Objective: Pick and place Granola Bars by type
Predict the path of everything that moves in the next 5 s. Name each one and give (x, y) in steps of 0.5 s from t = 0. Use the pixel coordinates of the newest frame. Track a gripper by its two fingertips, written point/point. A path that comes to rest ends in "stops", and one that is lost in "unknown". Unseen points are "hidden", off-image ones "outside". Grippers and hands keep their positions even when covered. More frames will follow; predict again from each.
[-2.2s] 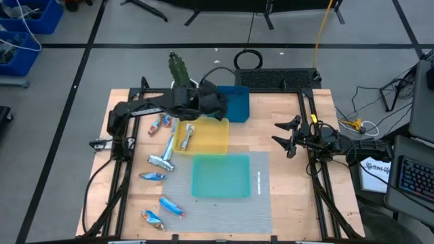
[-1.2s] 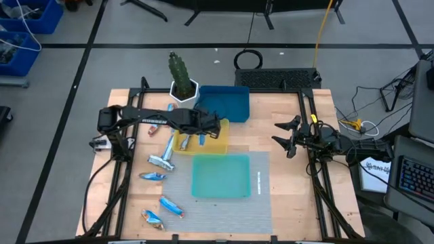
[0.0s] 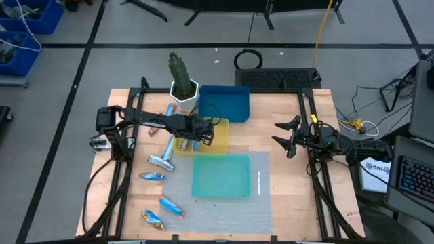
left gripper: (200, 138)/(194, 137) (204, 138)/(192, 136) (204, 138)/(190, 134) (186, 150)/(172, 144) (169, 164)/(155, 155) (154, 180)/(140, 178) (150, 199)/(134, 211) (156, 216)/(139, 228) (159, 217)/(143, 228) (159, 216)/(145, 225) (157, 217)/(149, 223)

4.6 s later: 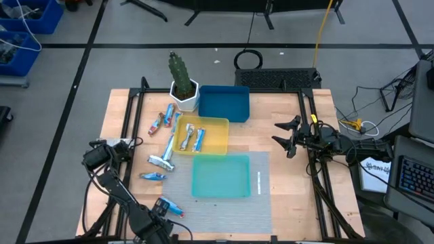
blue and orange granola bar: hidden hidden hidden hidden hidden (189, 174) (207, 163) (231, 133) (237, 117) (223, 124) (211, 134)
blue and red granola bar: (172, 207) (172, 207) (174, 203) (184, 191) stops
left gripper: (159, 216)/(146, 225) (157, 218)/(150, 223) (158, 216)/(154, 221) (168, 211)/(165, 216) (164, 202)/(162, 207) (182, 180)/(179, 185) (208, 161)/(204, 162) (232, 134)/(227, 132) (238, 116)/(233, 116) (226, 121)/(220, 121) (214, 131)/(208, 130)

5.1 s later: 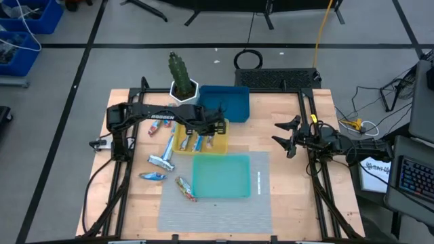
left gripper: (213, 132)/(207, 131) (210, 136)/(204, 135) (211, 136)/(203, 135) (213, 135)/(201, 133) (204, 130)/(191, 128) (193, 123)/(179, 122) (179, 124)/(165, 122) (164, 129)/(150, 125) (166, 126)/(150, 125) (172, 123)/(155, 121) (174, 124)/(159, 122)

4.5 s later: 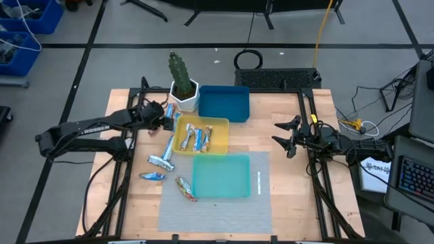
blue granola bar: (176, 123) (176, 123) (176, 123) (176, 123) (175, 123) (175, 123) (175, 123) (175, 123) (173, 121) (167, 117) (161, 112)
left gripper: (172, 123)/(155, 121) (174, 124)/(159, 122) (177, 126)/(163, 123) (178, 126)/(165, 123) (178, 126)/(167, 124) (178, 126)/(170, 124) (178, 126)/(172, 124) (177, 125)/(172, 124) (174, 124)/(169, 123) (168, 121)/(163, 120) (162, 118)/(157, 117)

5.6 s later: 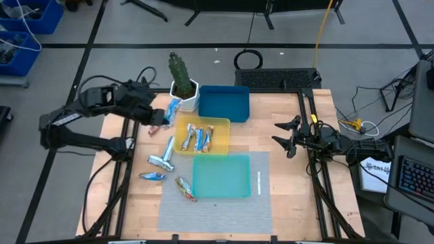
blue granola bar: (171, 112) (205, 120) (224, 128) (233, 134) (223, 134) (219, 138) stops
left gripper: (170, 119)/(165, 117) (204, 126)/(199, 124) (224, 133)/(219, 131) (235, 137)/(229, 136) (226, 137)/(220, 136) (222, 139)/(216, 138) (223, 139)/(212, 136) (216, 137)/(204, 132) (205, 134)/(192, 128) (175, 133)/(162, 126) (171, 131)/(157, 123)

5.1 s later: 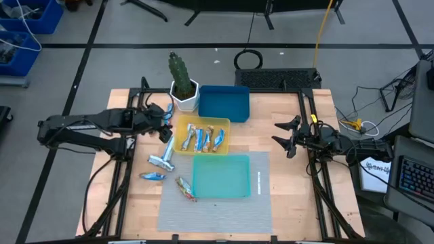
blue and red granola bar: (169, 115) (169, 115) (169, 115) (169, 115) (168, 115) (167, 115) (165, 115) (163, 115) (161, 106) (170, 97) (196, 92)
left gripper: (171, 130)/(157, 123) (174, 125)/(159, 119) (175, 122)/(161, 117) (173, 125)/(160, 119) (171, 125)/(160, 120) (169, 125)/(159, 121) (166, 125)/(159, 122) (163, 125)/(158, 123) (159, 115)/(155, 113) (167, 107)/(162, 104) (194, 102)/(189, 99)

